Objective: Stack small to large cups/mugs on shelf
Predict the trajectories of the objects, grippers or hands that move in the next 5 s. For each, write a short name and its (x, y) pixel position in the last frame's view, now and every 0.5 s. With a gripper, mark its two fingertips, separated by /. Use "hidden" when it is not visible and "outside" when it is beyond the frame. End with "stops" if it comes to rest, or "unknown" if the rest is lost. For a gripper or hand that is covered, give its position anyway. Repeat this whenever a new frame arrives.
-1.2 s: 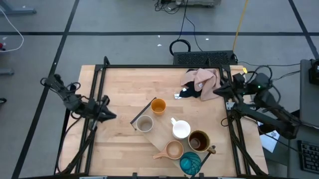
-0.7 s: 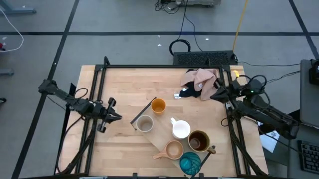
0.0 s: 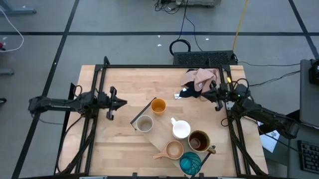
robot's left gripper: (128, 103)/(128, 104) (131, 101)/(131, 102) (132, 99)/(132, 100) (132, 99)/(132, 100) (132, 99)/(132, 100) (132, 99)/(132, 100) (131, 100)/(132, 101) (122, 98)/(122, 99) (125, 102)/(125, 103) stops
robot's right gripper: (200, 96)/(200, 96) (199, 89)/(199, 89) (199, 89)/(199, 89) (200, 96)/(200, 96) (199, 99)/(199, 99) (199, 104)/(199, 104) stops

